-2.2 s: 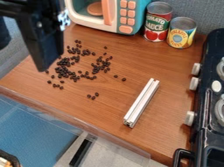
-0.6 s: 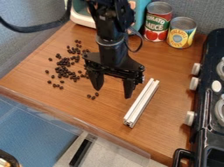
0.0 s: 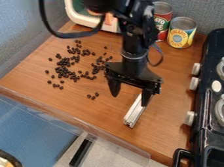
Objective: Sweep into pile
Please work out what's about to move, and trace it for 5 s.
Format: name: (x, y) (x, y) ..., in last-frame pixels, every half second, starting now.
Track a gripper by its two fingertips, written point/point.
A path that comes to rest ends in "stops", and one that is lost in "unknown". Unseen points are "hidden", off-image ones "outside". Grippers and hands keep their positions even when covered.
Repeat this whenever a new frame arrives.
silver aluminum bar: (141, 103) (141, 103) (141, 103) (139, 103) (139, 68) (129, 35) (77, 46) (47, 64) (38, 84) (40, 87) (43, 84)
black robot gripper: (115, 97)/(144, 106) (125, 101)/(154, 111) (131, 98)/(158, 109) (132, 101)/(148, 107) (132, 72)/(148, 73) (121, 45)/(138, 41) (71, 56)/(85, 50) (42, 73)/(54, 65) (34, 90)/(43, 81) (36, 92)/(44, 84) (38, 89)/(46, 81)

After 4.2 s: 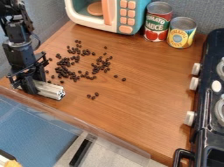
silver aluminum bar: (38, 89) (41, 86) (44, 83) (47, 80) (53, 71) (61, 61) (65, 55) (69, 49) (81, 33) (85, 33) (103, 69)
black beans: (79, 67) (79, 67) (80, 67) (80, 66) (82, 64) (85, 61) (87, 59) stops
black robot gripper: (34, 94)/(42, 86) (37, 91)/(45, 83) (39, 88)/(47, 80) (42, 84)/(50, 76) (48, 76)/(55, 69) (56, 67)/(63, 59) (61, 61)/(67, 54) (65, 55)/(71, 48) (76, 39)/(82, 32) (80, 41)/(86, 33) (98, 77)/(104, 68)

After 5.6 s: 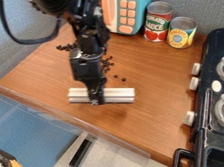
silver aluminum bar: (101, 96) (93, 97) (91, 97) (94, 90) (93, 73) (94, 63) (94, 54) (94, 45) (104, 49) (113, 57) (117, 72)
black beans: (88, 58) (88, 58) (88, 58) (88, 57) (88, 55) (88, 52) (87, 51) stops
black robot gripper: (99, 104)/(99, 94) (91, 106)/(90, 95) (89, 106)/(88, 96) (92, 98)/(91, 88) (92, 81)/(90, 71) (94, 70)/(92, 61) (94, 62)/(92, 53) (95, 53)/(92, 44) (103, 57)/(100, 48) (112, 65)/(109, 56) (116, 80)/(113, 71)

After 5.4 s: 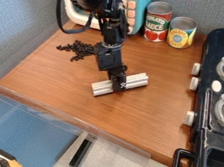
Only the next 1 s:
silver aluminum bar: (120, 85) (110, 68) (99, 54)
black robot gripper: (119, 92)/(117, 83) (109, 76)/(107, 67) (98, 62)/(96, 53)

